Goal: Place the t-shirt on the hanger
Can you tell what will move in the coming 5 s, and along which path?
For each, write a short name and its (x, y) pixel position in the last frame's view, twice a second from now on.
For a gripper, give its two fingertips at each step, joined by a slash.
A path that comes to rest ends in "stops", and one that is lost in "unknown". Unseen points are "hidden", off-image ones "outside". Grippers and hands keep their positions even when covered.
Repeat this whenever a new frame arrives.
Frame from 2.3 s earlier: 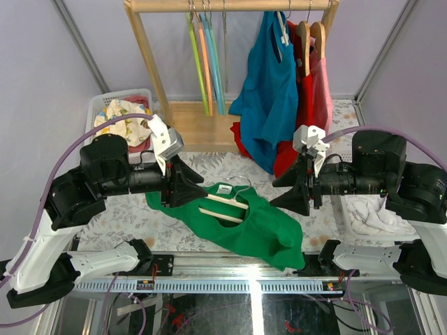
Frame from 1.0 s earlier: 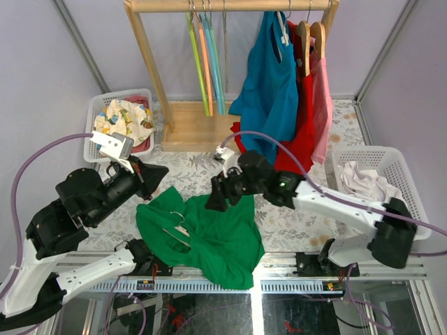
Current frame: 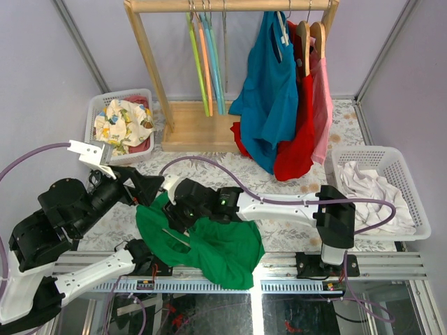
green t-shirt: (204, 236) (204, 236) (207, 231) (229, 218) (236, 226) (243, 236) (244, 238) (245, 239) (244, 240) (245, 242) (241, 241)
cream hanger with metal hook: (180, 233) (180, 232) (188, 217) (223, 202) (233, 218) (240, 236) (242, 240) (243, 243) (241, 242) (240, 243) (237, 247)
robot's left gripper: (138, 169)/(164, 176) (136, 167)/(162, 175) (133, 159)/(160, 168) (149, 150)/(175, 168) (178, 164)/(195, 190) (196, 189)/(204, 217) (204, 200)/(210, 227) (210, 209)/(213, 235) (214, 216)/(217, 238) (217, 224)/(218, 235) (219, 223)/(220, 232)
robot's right gripper: (172, 226)/(179, 216) (185, 217)/(185, 217) (194, 200)/(194, 200) (238, 183)/(238, 183) (252, 204)/(252, 204) (255, 214)/(255, 214) (260, 220)/(260, 220) (262, 224)/(262, 224) (255, 217)/(255, 217) (252, 216)/(252, 216) (252, 214)/(252, 214)

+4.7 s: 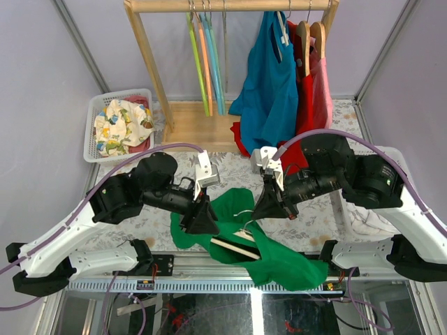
green t-shirt: (246, 242) (237, 240) (229, 239) (224, 244) (224, 244) (224, 244) (224, 244) (226, 239) (234, 228) (243, 221) (252, 214)
cream hanger with metal hook: (240, 244) (235, 250) (231, 255) (226, 258) (226, 258) (226, 258) (226, 257) (228, 243) (234, 216) (246, 208) (258, 200)
robot's left gripper: (219, 224)/(220, 232) (218, 219)/(220, 227) (214, 210)/(214, 211) (207, 208)/(208, 210) (187, 201)/(202, 214) (186, 200)/(201, 213) (187, 201)/(201, 213) (188, 199)/(202, 211) (185, 177)/(200, 191) (166, 160)/(186, 174) (168, 162)/(192, 175)
robot's right gripper: (252, 215)/(252, 215) (252, 211)/(252, 211) (254, 207)/(254, 200) (244, 224)/(246, 215) (234, 225)/(245, 212) (227, 225)/(237, 214) (232, 232)/(235, 228) (233, 218)/(233, 218) (251, 188)/(251, 188) (271, 161)/(271, 161) (279, 174)/(279, 174)

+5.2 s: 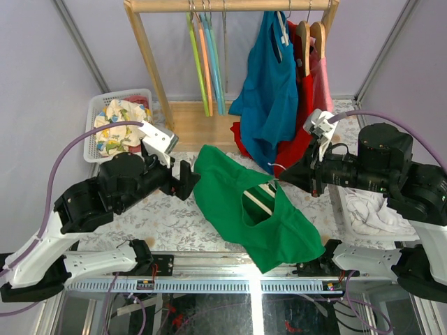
green t-shirt: (255, 211) (254, 212) (255, 213) (255, 213) (255, 215) (255, 218) (255, 220) (255, 223) (254, 226) (254, 229) (254, 232)
cream hanger with metal hook: (262, 198) (261, 199) (261, 199) (262, 198) (262, 200) (261, 205) (260, 211) (260, 216) (259, 221) (259, 226) (258, 231)
robot's left gripper: (177, 160)/(200, 175) (197, 165)/(203, 169) (198, 148)/(201, 150) (188, 162)/(199, 168) (187, 170)/(201, 178) (194, 167)/(203, 172) (199, 159)/(200, 159) (201, 143)/(202, 144) (198, 132)/(199, 133) (196, 132)/(197, 132) (185, 131)/(191, 133)
robot's right gripper: (280, 174)/(280, 174) (279, 176)/(279, 176) (278, 179)/(278, 179) (278, 177)/(278, 177) (279, 175)/(279, 175) (278, 175)/(278, 175) (279, 175)/(279, 175) (274, 177)/(274, 177) (271, 181)/(271, 181) (271, 177)/(271, 177) (283, 167)/(283, 167)

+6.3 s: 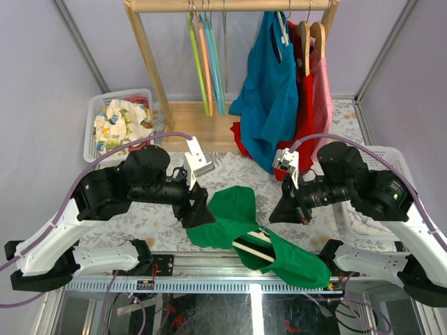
green t-shirt: (253, 240) (251, 240) (248, 240) (246, 236) (243, 230) (237, 220) (230, 209) stops
cream hanger with metal hook: (256, 244) (252, 244) (248, 242) (245, 231) (242, 220) (235, 207) (228, 194) (228, 196) (229, 197) stops
robot's left gripper: (208, 201)/(216, 219) (222, 211)/(228, 228) (229, 224)/(232, 237) (230, 228)/(231, 229) (222, 219)/(222, 220) (214, 202)/(214, 203) (208, 196)/(208, 197) (207, 196)/(208, 197) (207, 196)/(207, 197) (210, 200)/(210, 201) (208, 205)/(208, 205)
robot's right gripper: (270, 219)/(270, 219) (264, 218)/(264, 218) (263, 216)/(263, 216) (262, 210)/(262, 210) (266, 207)/(272, 188) (290, 204)/(296, 196) (298, 192)/(315, 181) (287, 184)/(299, 176) (292, 180)/(292, 180) (297, 169)/(297, 169) (293, 160)/(293, 160)

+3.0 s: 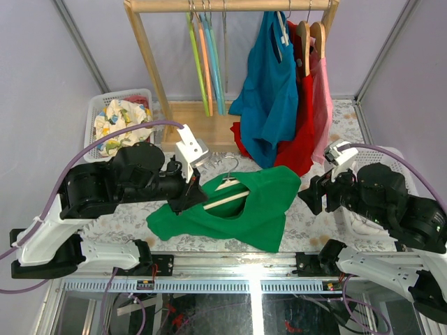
green t-shirt: (230, 209) (231, 209) (232, 209) (233, 209) (234, 209) (236, 208) (239, 207) (243, 205) (246, 204) (249, 203) (252, 202)
cream hanger with metal hook: (228, 194) (228, 195) (229, 197) (230, 198) (230, 200) (233, 199) (238, 196) (242, 194) (246, 191) (251, 189) (255, 186)
robot's left gripper: (208, 196)/(208, 197) (207, 196)/(208, 197) (207, 196)/(207, 197) (210, 200)/(210, 201) (208, 205)/(208, 205) (205, 203)/(206, 204) (208, 200)/(208, 201) (210, 212)/(210, 213) (211, 215)/(211, 216) (215, 215)/(216, 216) (219, 214)/(219, 215)
robot's right gripper: (298, 192)/(315, 181) (287, 184)/(299, 176) (292, 180)/(292, 180) (297, 169)/(297, 169) (293, 160)/(293, 160) (295, 171)/(299, 168) (297, 183)/(308, 172) (275, 187)/(282, 174) (283, 206)/(287, 193) (275, 211)/(278, 197) (275, 210)/(275, 210)

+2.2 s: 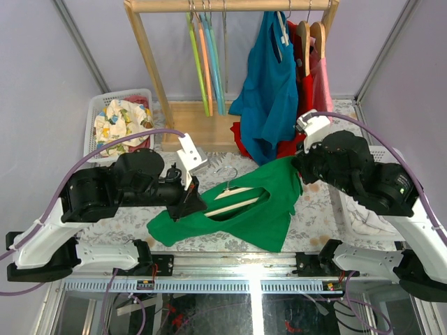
green t-shirt: (234, 209) (237, 207) (240, 206) (244, 205) (247, 204) (250, 203) (253, 201) (257, 200) (260, 199) (263, 198) (266, 196)
cream hanger with metal hook: (230, 200) (235, 198) (239, 195) (243, 193) (248, 190) (252, 188) (256, 186) (260, 183) (265, 181) (269, 178) (273, 176)
robot's left gripper: (207, 206)/(207, 206) (205, 201)/(206, 202) (209, 203)/(209, 204) (211, 214)/(211, 215) (212, 216)/(213, 217) (217, 214)/(217, 215) (219, 211)/(219, 212) (203, 161)/(212, 170) (179, 163)/(198, 177) (191, 146)/(212, 158) (207, 149)/(211, 152)
robot's right gripper: (294, 161)/(294, 161) (293, 178)/(302, 172) (295, 181)/(306, 169) (277, 193)/(283, 181) (280, 207)/(284, 193) (274, 214)/(276, 199) (276, 211)/(276, 211) (288, 195)/(288, 195) (307, 186)/(307, 186) stops

